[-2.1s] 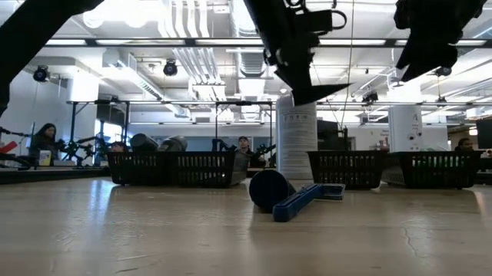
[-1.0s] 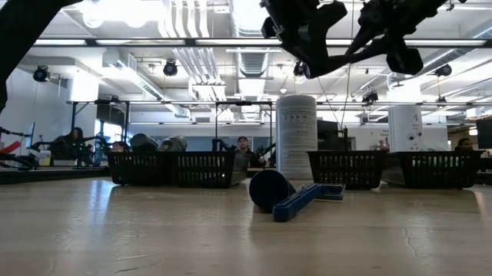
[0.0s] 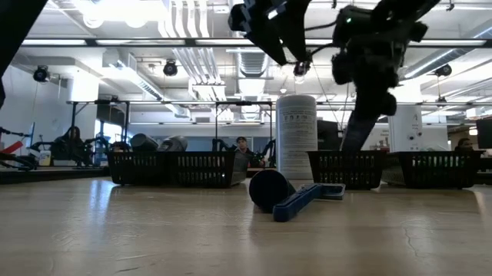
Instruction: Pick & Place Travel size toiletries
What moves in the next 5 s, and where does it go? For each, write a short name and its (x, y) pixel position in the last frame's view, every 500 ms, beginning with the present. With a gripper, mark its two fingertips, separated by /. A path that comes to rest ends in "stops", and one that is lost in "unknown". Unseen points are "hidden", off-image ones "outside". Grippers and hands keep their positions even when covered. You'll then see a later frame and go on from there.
navy blue squeeze tube: (273, 190) (273, 190) (273, 190) (273, 190) (273, 190) (273, 190) (243, 189) (230, 188) (234, 188) stops
robot's left gripper: (284, 63)/(303, 60) (273, 67)/(291, 65) (251, 84)/(263, 86) (222, 101)/(222, 104) (215, 148)/(260, 126) (237, 168)/(287, 140) (214, 202)/(262, 189) (196, 159)/(225, 148) (133, 104)/(145, 88) (125, 92)/(131, 65) (128, 86)/(126, 61)
robot's right gripper: (357, 118)/(357, 118) (338, 141)/(339, 142) (331, 124)/(334, 127) (387, 89)/(366, 98) (445, 68)/(426, 83) (457, 61)/(434, 79) (457, 81)/(436, 94) (438, 44)/(399, 66) (382, 85)/(341, 92) (323, 155)/(291, 149) (337, 206)/(318, 202)

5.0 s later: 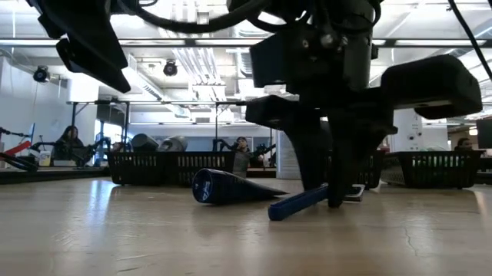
blue disposable razor: (316, 199) (299, 152) (283, 105) (266, 57) (268, 55) (269, 52) (269, 53) (240, 86) (213, 124) (213, 146) hidden
robot's left gripper: (128, 86)/(126, 61) (142, 70)/(119, 52) (212, 29)/(193, 36) (233, 47)/(225, 55) (239, 52)/(235, 58) (243, 43)/(239, 47) (239, 49)/(238, 50) (221, 80)/(219, 82) (187, 114)/(190, 113) (207, 150)/(212, 151) (212, 132)/(229, 132)
robot's right gripper: (337, 206)/(318, 202) (290, 103)/(289, 104) (279, 71)/(279, 73) (275, 62)/(274, 65) (271, 52)/(271, 55) (270, 55)/(270, 58) (269, 55)/(269, 58) (259, 28)/(261, 49) (302, 18)/(321, 29) (310, 16)/(330, 28) (333, 21)/(343, 36)

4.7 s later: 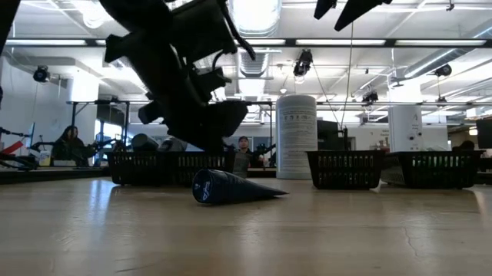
navy blue squeeze tube: (234, 188) (234, 188) (234, 188) (228, 166) (226, 137) (240, 79) (250, 42) (257, 56) (287, 100) (349, 116) (344, 167)
robot's left gripper: (211, 150)/(222, 151) (208, 125)/(210, 115) (215, 177)/(238, 165) (217, 222)/(238, 235) (227, 135)/(233, 134) (226, 60)/(230, 54) (235, 49)/(239, 42) (240, 53)/(245, 46) (228, 65)/(242, 48) (206, 93)/(217, 88) (195, 108)/(205, 102)
robot's right gripper: (317, 19)/(336, 30) (351, 35)/(352, 49) (366, 62)/(365, 71) (363, 60)/(364, 70) (359, 33)/(365, 70) (288, 38)/(307, 82) (271, 39)/(285, 77) (273, 50)/(274, 51) (312, 81)/(312, 81) (352, 97)/(353, 97) (339, 126)/(343, 121)

